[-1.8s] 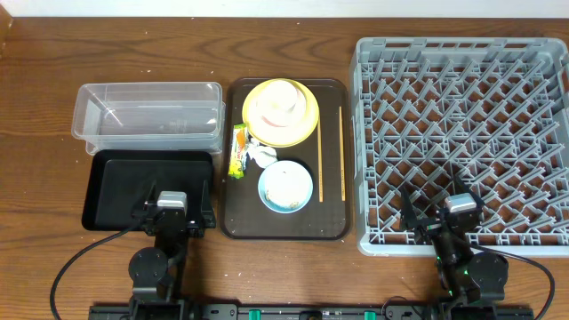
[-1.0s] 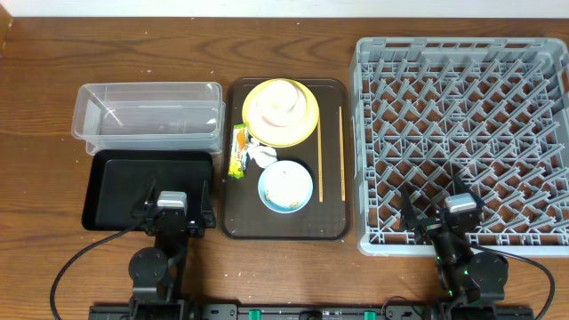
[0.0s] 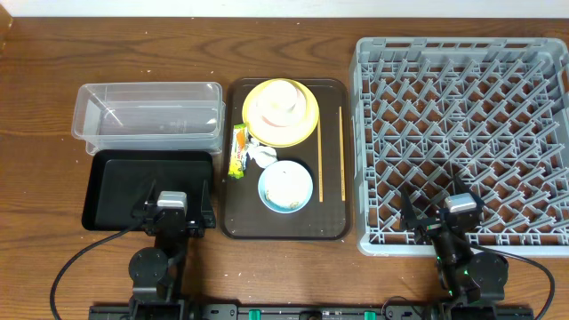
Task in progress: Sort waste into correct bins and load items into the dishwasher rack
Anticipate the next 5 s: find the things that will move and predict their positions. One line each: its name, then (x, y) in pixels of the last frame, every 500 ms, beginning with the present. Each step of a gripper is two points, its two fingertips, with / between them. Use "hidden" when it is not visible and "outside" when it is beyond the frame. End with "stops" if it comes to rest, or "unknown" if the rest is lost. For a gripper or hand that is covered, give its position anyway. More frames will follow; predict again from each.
robot's left gripper: (156, 181)/(204, 183) (156, 181)/(204, 183) (156, 181)/(204, 183) (156, 181)/(204, 183) (156, 181)/(204, 183) (156, 181)/(204, 183) (183, 175)/(228, 189) (176, 172)/(224, 187) (191, 149)/(235, 156) (232, 160)/(232, 160) (269, 167)/(271, 167)

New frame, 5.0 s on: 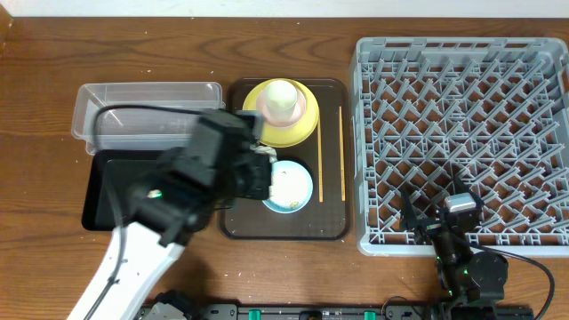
light blue bowl: (285, 187) (285, 187) (285, 187) (285, 187) (285, 186) (284, 186) (281, 180) (260, 177) (226, 175) (189, 177) (180, 179)
white rice: (285, 188) (285, 188) (285, 188) (285, 188) (285, 187) (284, 187) hidden hidden (226, 179) (188, 181) (178, 183)
robot's left gripper: (269, 167)/(271, 167) (310, 176)/(316, 177) (310, 182)/(316, 183) (308, 184)/(313, 186) (306, 186)/(312, 188) (304, 185)/(309, 186) (304, 185)/(305, 186) (300, 177)/(301, 177) (240, 169)/(241, 169) (202, 165)/(203, 164) (199, 171)/(200, 171)

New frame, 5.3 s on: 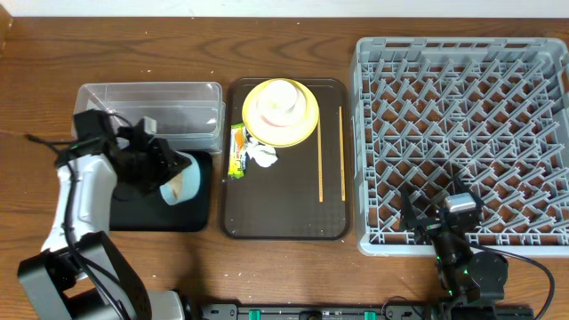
light blue bowl: (178, 179) (165, 172) (151, 173) (155, 170) (158, 173) (159, 174) (158, 175) (157, 163) (156, 151) (200, 168) (244, 185)
white rice: (173, 183) (159, 182) (146, 196) (153, 199) stops
robot's left gripper: (188, 162)/(188, 162) (165, 155)/(165, 154) (144, 160)/(144, 160) (147, 160)/(146, 160) (147, 162)/(147, 162) (147, 165)/(147, 165) (146, 164)/(146, 164) (143, 157)/(143, 156) (148, 142)/(148, 141) (168, 143)/(168, 142) (263, 175)/(264, 175)

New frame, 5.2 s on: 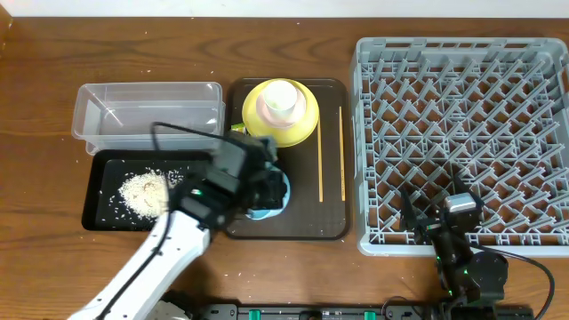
light blue bowl: (262, 192) (272, 192) (276, 193) (278, 195) stops
robot's left gripper: (283, 187)/(284, 187) (294, 191)/(295, 191) (292, 194)/(295, 194) (284, 191)/(298, 192) (238, 169)/(253, 167) (237, 166)/(247, 165) (235, 158)/(245, 157) (237, 161)/(246, 160) (242, 163)/(243, 163) (239, 154)/(240, 154) (211, 124)/(212, 124)

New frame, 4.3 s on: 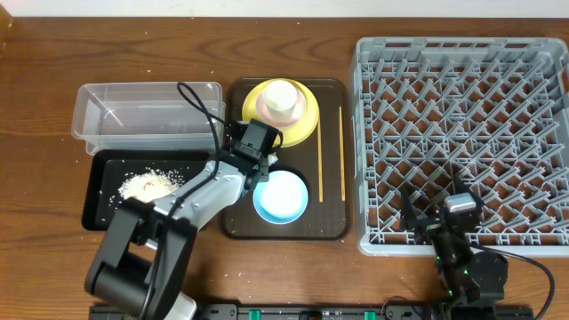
yellow-green snack wrapper: hidden hidden (142, 96) hidden hidden (152, 118) stops
crumpled white napkin: (260, 153) (260, 153) (260, 153) (260, 153) (260, 153) (260, 153) (260, 153) (258, 152) hidden hidden (180, 103)
robot's left gripper: (241, 163)/(242, 163) (231, 138)/(232, 138) (170, 109)/(170, 109) (147, 109)/(160, 93) (169, 123)/(182, 110) (237, 156)/(255, 149) (250, 158)/(267, 152) (257, 159)/(259, 159) (248, 129)/(248, 128) (184, 106)/(185, 105) (168, 114)/(177, 106)

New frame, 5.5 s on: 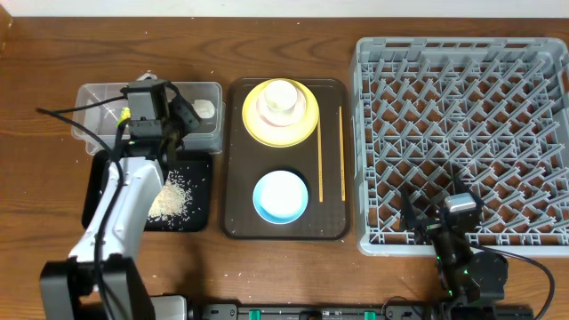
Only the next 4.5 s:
wooden chopstick: (320, 156) (320, 156) (320, 156) (320, 156) (320, 156) (320, 156) (326, 155) (333, 155) (338, 155) (338, 155)
robot's left gripper: (176, 117)/(189, 107) (205, 149)/(220, 140) (196, 152)/(227, 134) (152, 160)/(184, 133) (141, 163)/(175, 135) stops
robot's right gripper: (404, 187)/(452, 178) (404, 187)/(452, 178) (404, 185)/(453, 175) (414, 149)/(466, 142) (304, 129)/(337, 116) (313, 131)/(326, 130) (312, 146)/(320, 145) (310, 149)/(319, 148) (319, 134)/(329, 134) (324, 147)/(338, 147)

